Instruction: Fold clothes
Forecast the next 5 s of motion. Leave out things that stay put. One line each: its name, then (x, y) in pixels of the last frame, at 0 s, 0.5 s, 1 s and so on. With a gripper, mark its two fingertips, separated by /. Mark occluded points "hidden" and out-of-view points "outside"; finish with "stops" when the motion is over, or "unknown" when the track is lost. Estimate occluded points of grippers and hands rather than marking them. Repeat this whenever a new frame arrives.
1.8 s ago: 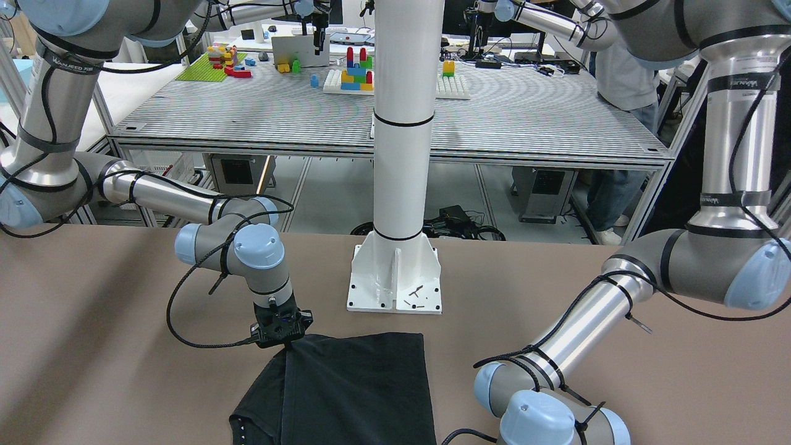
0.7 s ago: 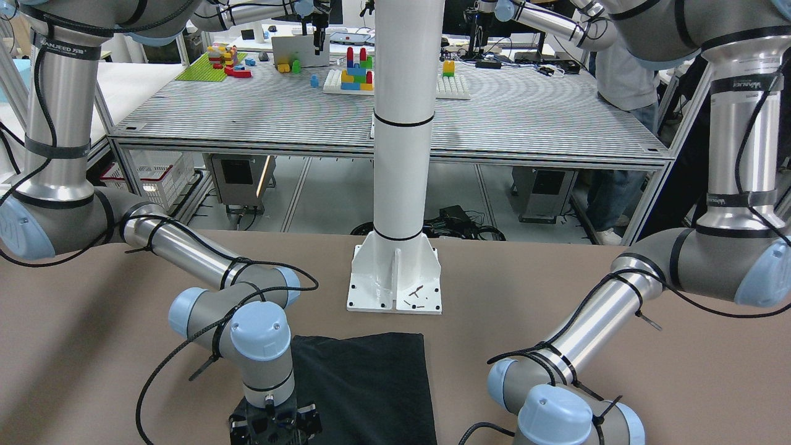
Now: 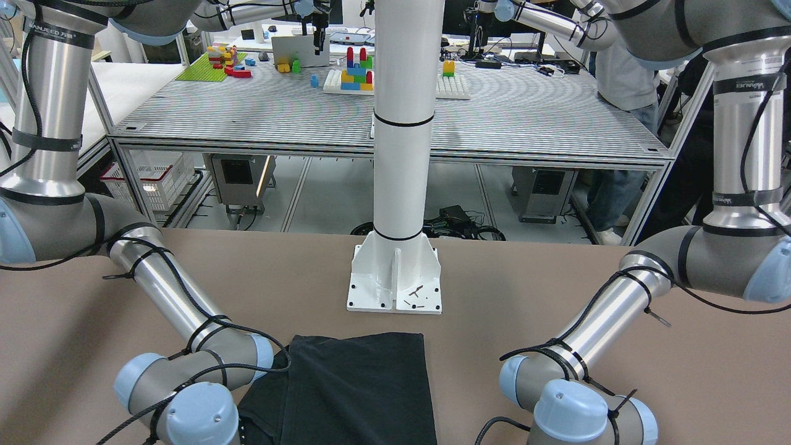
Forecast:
left gripper: outside outside outside (295, 354)/(307, 349) (295, 352)/(305, 348) (295, 351)/(303, 347) (294, 350)/(302, 346) (295, 350)/(302, 347) (298, 341)/(305, 339) (302, 331)/(308, 328) (306, 320)/(312, 318)

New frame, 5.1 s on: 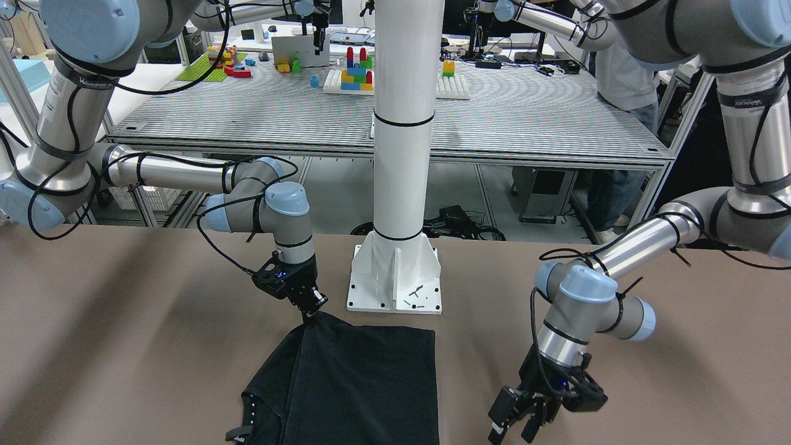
black T-shirt: (349, 396) (349, 395) (350, 394) (350, 394) (350, 394) (350, 394) (350, 394) (349, 391) (349, 386) (346, 404) (342, 429)
left gripper: (307, 318)/(313, 315) (307, 317)/(313, 315) (308, 316)/(314, 314) (307, 317)/(313, 315) (307, 318)/(313, 315) (307, 318)/(313, 315) (307, 318)/(313, 315) (305, 315)/(311, 312) (301, 310)/(309, 306) (288, 361)/(297, 356) (274, 423)/(284, 417)
right gripper: (493, 440)/(526, 439) (467, 382)/(493, 381) (443, 329)/(463, 329) (436, 327)/(454, 328) (430, 326)/(445, 327) (429, 326)/(440, 327) (431, 326)/(438, 327) (430, 322)/(435, 324) (428, 315)/(433, 316) (430, 363)/(436, 365) (434, 422)/(440, 424)

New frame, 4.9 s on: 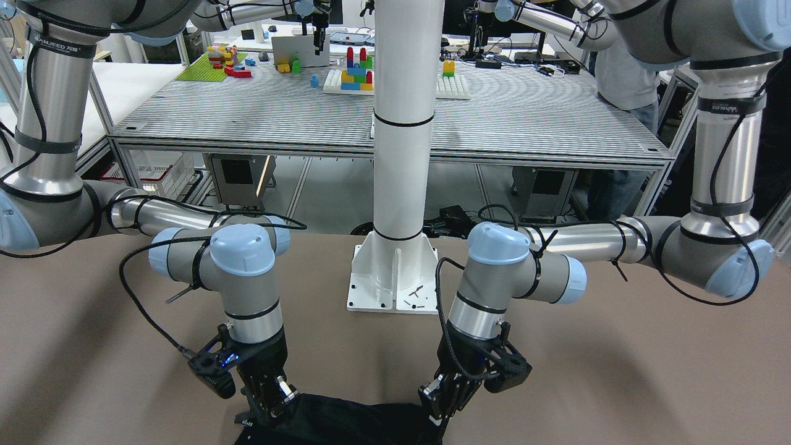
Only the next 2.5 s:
black T-shirt: (344, 428) (338, 432) (332, 435) stops

